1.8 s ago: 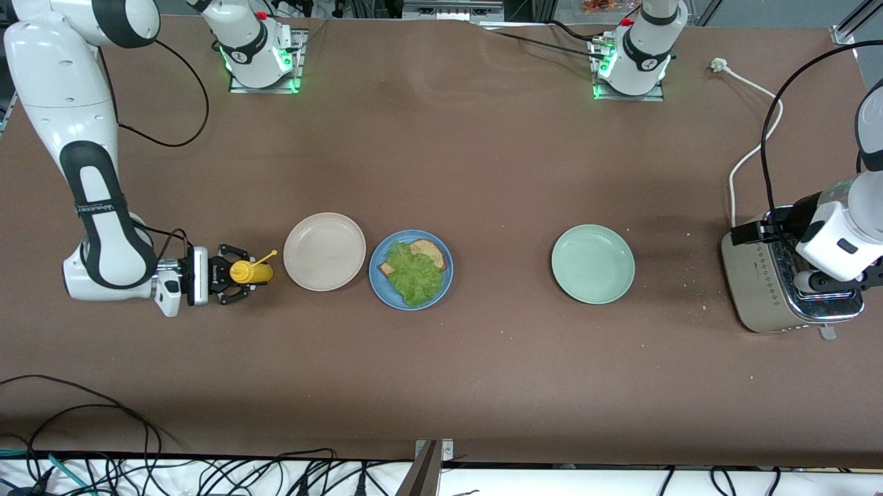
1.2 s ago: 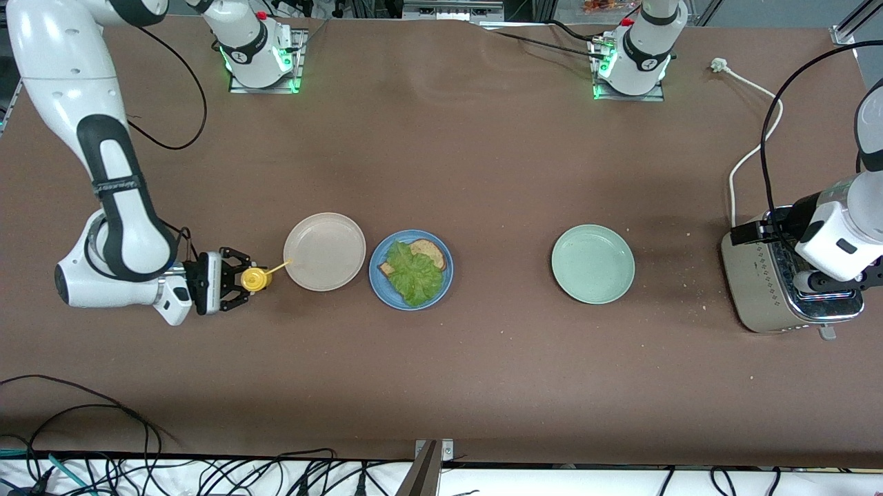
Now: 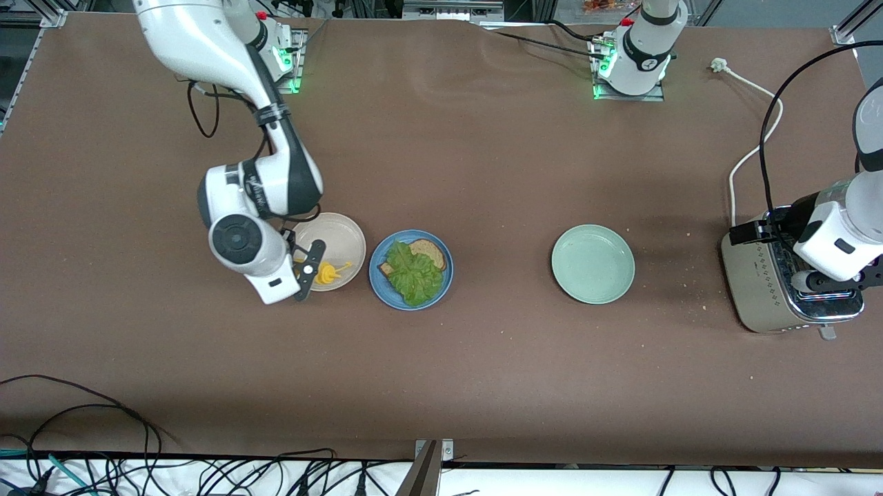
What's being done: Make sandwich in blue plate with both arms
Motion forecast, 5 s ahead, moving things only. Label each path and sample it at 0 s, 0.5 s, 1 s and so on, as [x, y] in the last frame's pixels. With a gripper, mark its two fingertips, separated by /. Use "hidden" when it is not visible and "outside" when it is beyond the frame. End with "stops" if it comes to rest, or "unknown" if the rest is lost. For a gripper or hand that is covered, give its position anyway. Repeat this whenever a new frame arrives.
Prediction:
yellow mustard bottle: [319, 271] [312, 264] [305, 257] [303, 256] [302, 257] [301, 257] [298, 264] [295, 271] [261, 273] stops
robot's left gripper: [733, 238]/[786, 232] [732, 238]/[786, 232] [733, 238]/[786, 232] [733, 238]/[786, 232] [733, 238]/[786, 232] [734, 238]/[787, 232] [734, 238]/[787, 232] [736, 238]/[789, 232] [751, 238]/[805, 232] [793, 234]/[846, 231] [819, 250]/[868, 246]
robot's right gripper: [280, 273]/[286, 259] [277, 266]/[283, 253] [283, 261]/[287, 247] [295, 258]/[298, 245] [294, 258]/[298, 246] [287, 262]/[291, 249] [268, 269]/[274, 255] [265, 269]/[271, 255] [252, 270]/[255, 257] [265, 270]/[265, 257] [270, 267]/[270, 254]

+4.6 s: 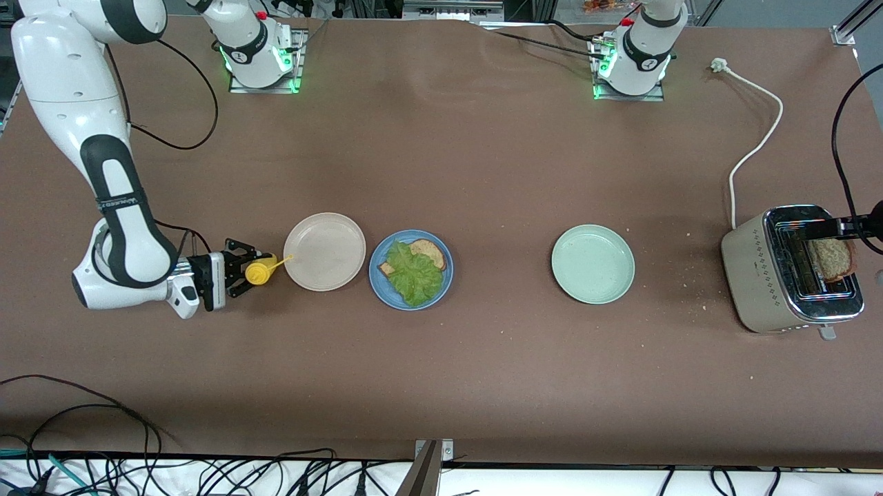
yellow mustard bottle: [257, 273] [254, 270] [249, 269] [245, 265] stops
toasted bread slice: [831, 255] [831, 255] [831, 255] [829, 254] [828, 254] [831, 246] [837, 233] [831, 221] [736, 214] [603, 218] [488, 237]
robot's left gripper: [802, 234]/[854, 231] [824, 253]/[872, 249] [825, 255]/[870, 249] [826, 252]/[868, 245] [822, 252]/[850, 247] [829, 249]/[835, 248] [854, 235]/[859, 235] [855, 207]/[860, 207] [761, 203]/[765, 202] [612, 208]/[615, 206] [483, 231]/[486, 229]
robot's right gripper: [270, 268]/[269, 255] [270, 267]/[269, 255] [261, 273]/[260, 259] [247, 286]/[243, 250] [235, 288]/[231, 252] [200, 300]/[196, 262] [168, 292]/[172, 250] [170, 273]/[190, 236] [164, 257]/[198, 228] [174, 244]/[214, 228] [174, 239]/[218, 228]

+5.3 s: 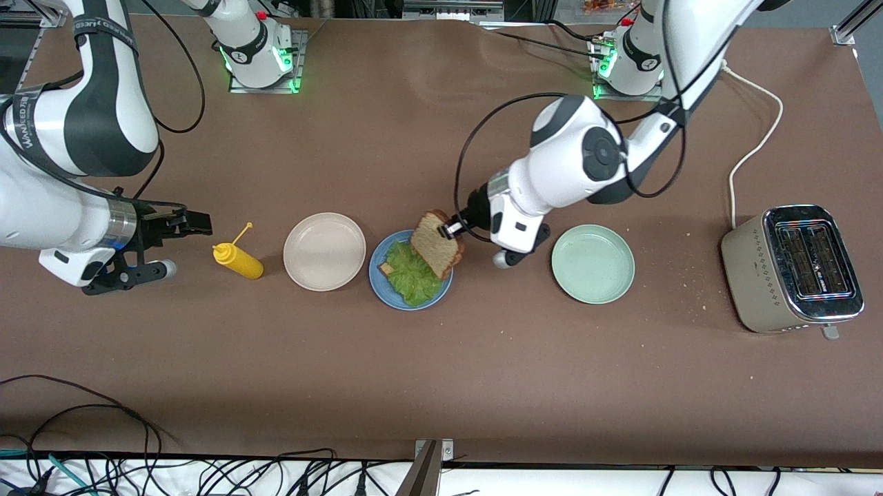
toasted bread slice: [436, 244] [409, 257] [402, 263] stops
robot's left gripper: [439, 231]/[442, 229] [408, 243]/[410, 241] [401, 247]/[404, 246] [400, 248]/[402, 247] [402, 250]/[405, 249] [404, 250]/[407, 248] [408, 251]/[411, 249] [412, 249]/[415, 247] [415, 248]/[418, 247] [412, 248]/[425, 240] [409, 248]/[433, 235]
robot's right gripper: [161, 241]/[207, 230] [100, 246]/[154, 238] [99, 244]/[154, 238] [100, 244]/[157, 239] [87, 238]/[145, 233] [89, 215]/[145, 211] [77, 190]/[130, 189] [78, 187]/[132, 186] [76, 192]/[130, 191] stops

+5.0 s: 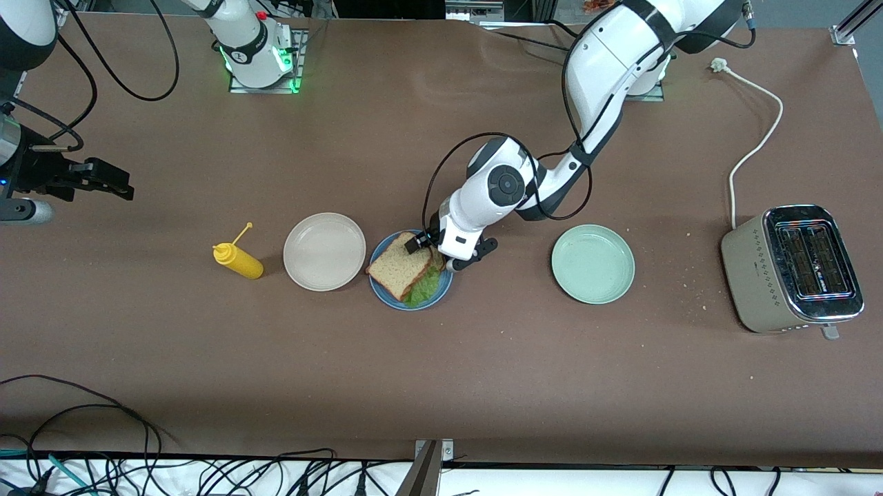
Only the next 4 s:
robot's left gripper: [409, 248]/[433, 235] [414, 248]/[443, 232] [438, 242]/[472, 224] [541, 240]/[579, 219] [625, 232]/[670, 216] [681, 220]/[731, 213] [684, 218]/[735, 212] [702, 212]/[754, 207] [708, 205]/[759, 201]

